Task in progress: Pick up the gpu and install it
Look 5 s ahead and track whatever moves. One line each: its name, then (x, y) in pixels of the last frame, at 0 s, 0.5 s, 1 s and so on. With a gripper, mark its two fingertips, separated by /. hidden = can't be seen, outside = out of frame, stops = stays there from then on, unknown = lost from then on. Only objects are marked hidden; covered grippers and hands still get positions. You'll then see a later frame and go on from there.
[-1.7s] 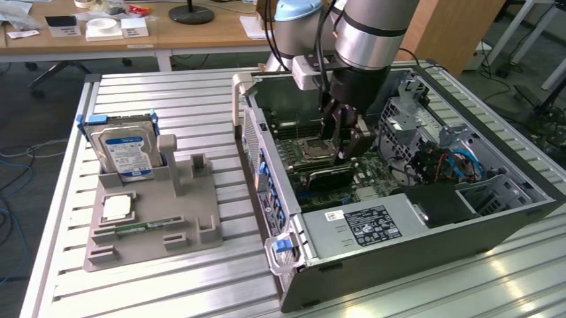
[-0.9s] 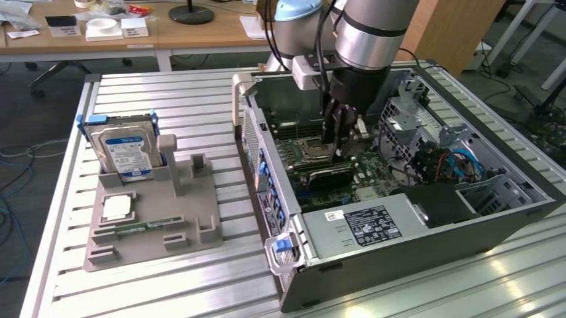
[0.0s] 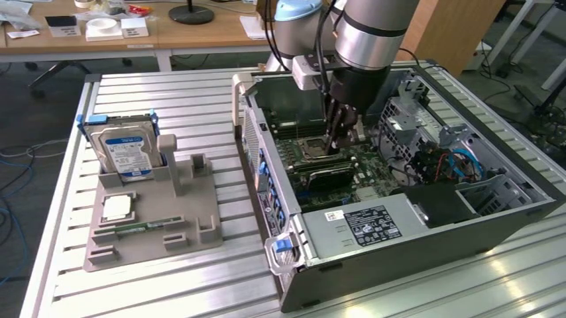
black robot gripper: (332, 154)/(329, 150) (332, 154)/(329, 150) (332, 154)/(329, 150) (333, 154)/(330, 150) (331, 157)/(329, 153) (331, 158)/(328, 155) (329, 158)/(326, 155) (326, 159)/(324, 156) (326, 161)/(323, 157) stops

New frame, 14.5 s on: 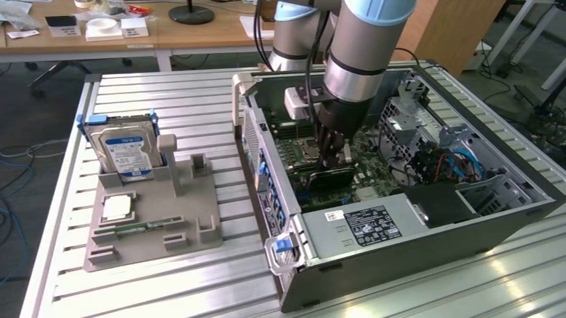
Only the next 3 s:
black robot gripper: (322, 170)/(319, 167) (323, 165)/(321, 162) (324, 161)/(322, 157) (326, 157)/(323, 153) (327, 152)/(325, 149) (329, 148)/(326, 145) (331, 144)/(328, 140)

